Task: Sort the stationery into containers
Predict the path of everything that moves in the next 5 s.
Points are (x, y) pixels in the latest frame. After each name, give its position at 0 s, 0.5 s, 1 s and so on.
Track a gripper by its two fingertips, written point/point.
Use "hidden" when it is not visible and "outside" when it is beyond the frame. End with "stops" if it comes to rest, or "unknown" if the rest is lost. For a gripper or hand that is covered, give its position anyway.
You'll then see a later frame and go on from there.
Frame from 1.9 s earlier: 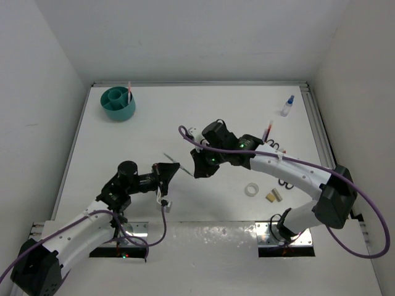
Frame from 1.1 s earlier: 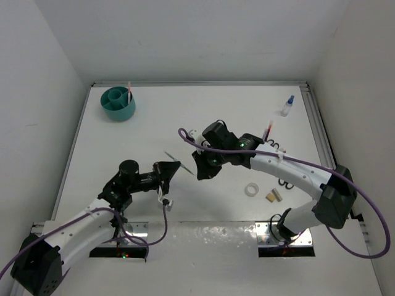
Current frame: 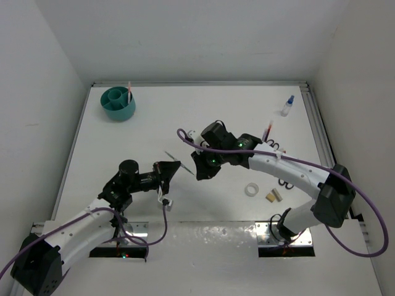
robot's left gripper: (180, 164)/(180, 164) (180, 164)/(180, 164) (179, 163)/(179, 163) (179, 163)/(179, 163) (179, 163)/(179, 163) (179, 164)/(179, 164) (180, 164)/(180, 164) (181, 165)/(181, 165) (183, 168)/(183, 169) (186, 172)/(185, 172) (186, 170)/(186, 170)

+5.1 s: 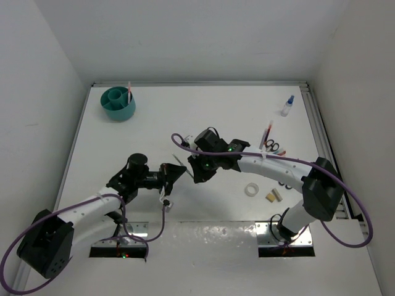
green and clear pen: (184, 167) (183, 166) (183, 166) (183, 165) (184, 165) (184, 166) (184, 165) (183, 164) (185, 163) (183, 156) (160, 110)
robot's left gripper: (186, 170)/(186, 170) (186, 170)/(186, 170) (185, 169)/(185, 169) (185, 166)/(185, 167) (185, 167)/(185, 167) (185, 168)/(185, 168) (185, 167)/(185, 167) (185, 166)/(185, 166) (184, 162)/(184, 162) (181, 160)/(181, 160) (166, 110)/(166, 110)
robot's right gripper: (196, 179)/(196, 179) (196, 179)/(196, 179) (195, 178)/(195, 178) (194, 175)/(194, 175) (190, 173)/(195, 168) (195, 179)/(201, 173) (196, 179)/(197, 179) (195, 177)/(196, 177) (192, 173)/(194, 171) (195, 163)/(210, 146) (216, 141)/(234, 130)

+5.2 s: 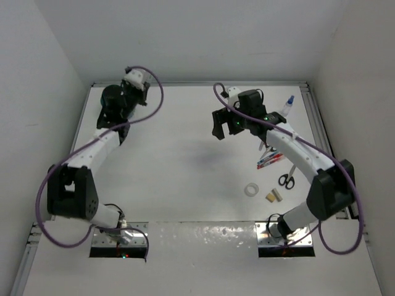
green and clear pen: (147, 85) (126, 72) (127, 79) (129, 85) (131, 88) (131, 90) (131, 92) hidden hidden (131, 92) (131, 92)
robot's left gripper: (147, 83)/(147, 83) (126, 72)/(126, 72) (128, 79)/(128, 79) (128, 83)/(128, 83) (127, 85)/(128, 85) (124, 85)/(129, 86) (123, 80)/(130, 81) (156, 81)/(165, 85) (171, 103)/(179, 107) (177, 115)/(186, 119) (162, 121)/(172, 125)
robot's right gripper: (213, 132)/(231, 124) (202, 113)/(219, 107) (205, 116)/(222, 110) (207, 118)/(224, 112) (207, 118)/(224, 112) (208, 119)/(225, 113) (217, 129)/(236, 125) (236, 154)/(255, 154) (242, 159)/(256, 161) (250, 158)/(256, 159) (267, 112)/(270, 113)

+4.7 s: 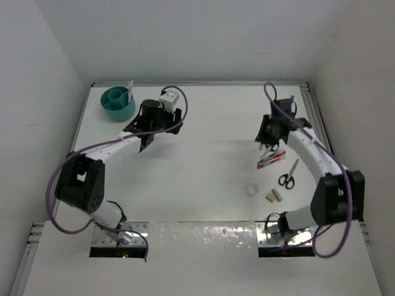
red pen with clear cap: hidden (268, 132) (268, 132) (268, 132) (268, 130) (266, 124) (259, 122) (230, 132) (207, 139) hidden hidden
robot's left gripper: (172, 118)/(181, 122) (157, 124)/(167, 127) (155, 126)/(166, 128) (155, 124)/(166, 127) (154, 124)/(165, 126) (157, 123)/(169, 126) (177, 120)/(185, 128) (196, 129)/(199, 140) (198, 129)/(200, 134) (198, 127)/(200, 130) (199, 126)/(199, 127)
robot's right gripper: (257, 140)/(261, 141) (270, 115)/(272, 116) (271, 122)/(274, 123) (270, 127)/(273, 128) (271, 127)/(272, 128) (276, 124)/(277, 124) (251, 112)/(251, 112) (212, 129)/(212, 129) (202, 136)/(202, 135) (202, 134)/(202, 133) (199, 131)/(200, 131)

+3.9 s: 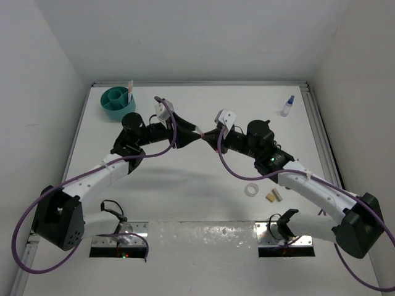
red pen with clear cap: (207, 139) hidden hidden hidden hidden hidden (124, 84) (126, 87) (127, 90) hidden (129, 92)
robot's left gripper: (198, 129)/(200, 134) (198, 127)/(200, 130) (199, 126)/(200, 127) (195, 124)/(196, 125) (167, 108)/(168, 108) (116, 69)/(118, 69) (119, 73)/(121, 73) (122, 77)/(123, 77) (124, 83)/(126, 84) (119, 85)/(131, 86) (115, 75)/(132, 77)
robot's right gripper: (202, 135)/(203, 135) (202, 134)/(202, 134) (199, 132)/(200, 131) (196, 137)/(202, 127) (202, 136)/(214, 122) (207, 129)/(219, 118) (207, 120)/(219, 111) (208, 121)/(220, 112) (209, 120)/(222, 112) (219, 121)/(229, 117) (250, 125)/(260, 127)

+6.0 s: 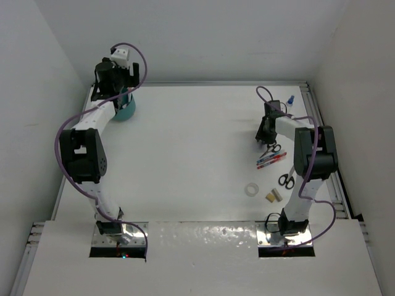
pale purple pen: (263, 139) (243, 133) (223, 127) (204, 122) (191, 117) (168, 102) (128, 78) (126, 90) (128, 94) (128, 94) hidden
robot's left gripper: (120, 70)/(138, 73) (129, 69)/(144, 72) (179, 96)/(189, 102) (186, 103)/(194, 107) (194, 104)/(195, 104) (170, 93)/(171, 93) (121, 71)/(123, 72) (124, 77)/(125, 78) (116, 77)/(126, 78) (121, 68)/(132, 70) (147, 88)/(156, 91)
robot's right gripper: (260, 140)/(264, 142) (255, 140)/(255, 140) (208, 116)/(208, 116) (196, 116)/(196, 116) (193, 118)/(193, 118) (187, 122)/(202, 113) (194, 121)/(209, 113) (199, 124)/(215, 116) (221, 124)/(227, 124) (275, 151)/(279, 155) (277, 158)/(280, 162)

